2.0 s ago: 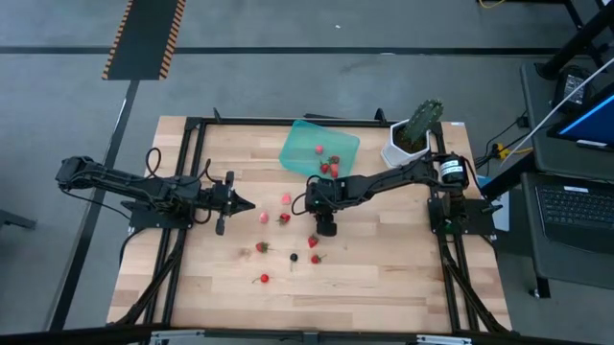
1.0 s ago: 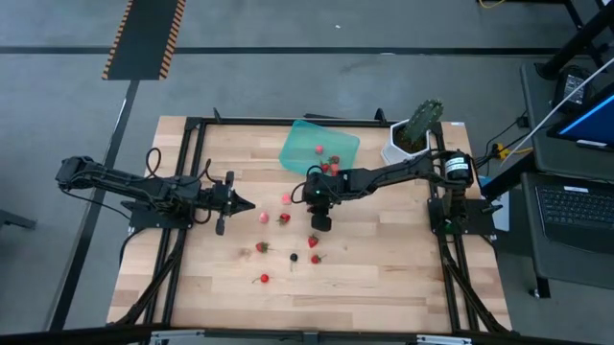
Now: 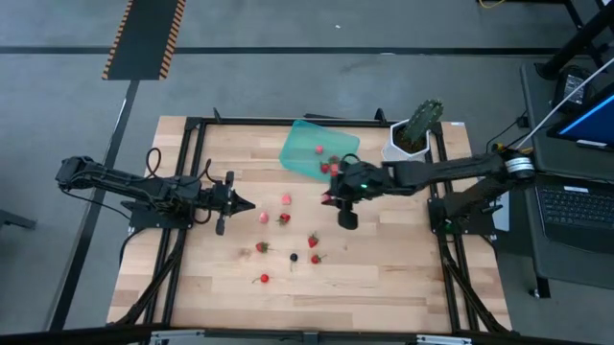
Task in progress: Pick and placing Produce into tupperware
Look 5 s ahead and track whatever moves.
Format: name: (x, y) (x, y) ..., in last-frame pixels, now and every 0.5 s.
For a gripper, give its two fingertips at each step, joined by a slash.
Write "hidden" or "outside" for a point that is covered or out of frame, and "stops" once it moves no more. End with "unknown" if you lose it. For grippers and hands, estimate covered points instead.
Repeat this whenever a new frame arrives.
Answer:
small pink fruit: (326, 198) (345, 212) (359, 227) (358, 210) (357, 199) (353, 187) (338, 173) (323, 158) (317, 160) (316, 165) (315, 167)
robot's right gripper: (323, 203)/(323, 198) (342, 216)/(342, 211) (356, 232)/(354, 227) (354, 214)/(353, 209) (354, 205)/(354, 200) (349, 189)/(350, 185) (330, 170)/(332, 166) (318, 161)/(320, 157) (315, 166)/(317, 162) stops

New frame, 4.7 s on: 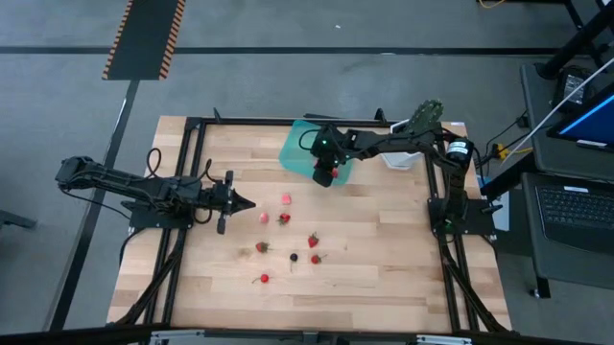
robot's left gripper: (256, 205)/(256, 205) (256, 205)/(256, 205) (256, 205)/(256, 205) (256, 204)/(256, 204) (257, 202)/(257, 202) (269, 203)/(269, 203) (275, 198)/(275, 208) (272, 201)/(272, 213) (267, 209)/(267, 221) (262, 214)/(262, 225) (261, 212)/(262, 223)
robot's right gripper: (315, 167)/(317, 164) (314, 169)/(317, 162) (319, 175)/(322, 168) (345, 178)/(347, 169) (364, 200)/(364, 190) stops

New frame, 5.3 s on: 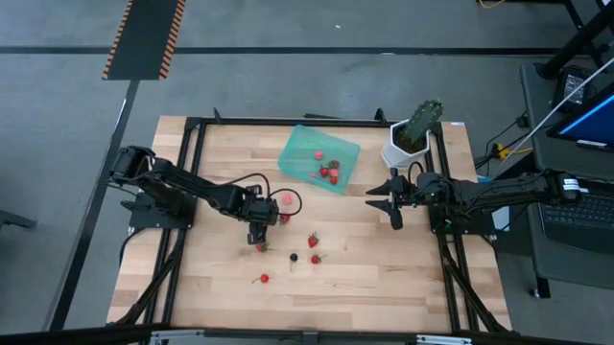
small pink fruit: hidden hidden hidden hidden hidden (263, 211) (259, 212) (255, 213) (255, 191) (255, 184) (263, 173)
robot's left gripper: (265, 213)/(265, 223) (263, 216)/(263, 226) (262, 219)/(262, 227) (262, 222)/(262, 226) (264, 219)/(264, 224) (265, 211)/(264, 216) (263, 210)/(262, 214) (261, 212)/(260, 217) (259, 189)/(260, 193) (258, 183)/(259, 187) (267, 172)/(268, 175)

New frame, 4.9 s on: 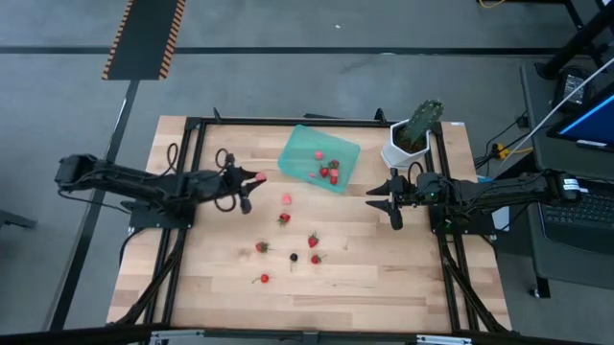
small pink fruit: (260, 176) (276, 160) (288, 155) (295, 157) (295, 159) (295, 161) (295, 163) stops
robot's left gripper: (264, 175)/(266, 179) (279, 159)/(280, 163) (292, 154)/(294, 157) (296, 159)/(296, 163) (297, 160)/(298, 164) (294, 163)/(295, 167) (294, 164)/(295, 168) (294, 158)/(296, 167) (294, 156)/(295, 163) (287, 187)/(286, 193) (285, 203)/(284, 207)

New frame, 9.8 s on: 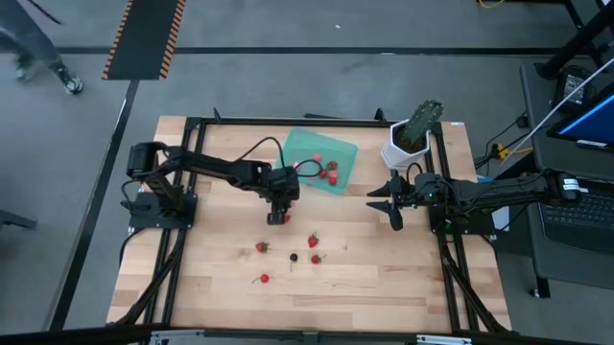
small pink fruit: hidden hidden (269, 203) (262, 211) (262, 198) (262, 185) (265, 174) (274, 164) (287, 160) (293, 161) hidden
robot's left gripper: (290, 204)/(290, 206) (277, 199)/(277, 200) (270, 201)/(270, 203) (262, 213)/(262, 215) (263, 198)/(263, 199) (262, 185)/(262, 186) (264, 174)/(264, 175) (275, 164)/(275, 165) (288, 161)/(288, 162) (294, 163)/(294, 163) (287, 164)/(287, 165)

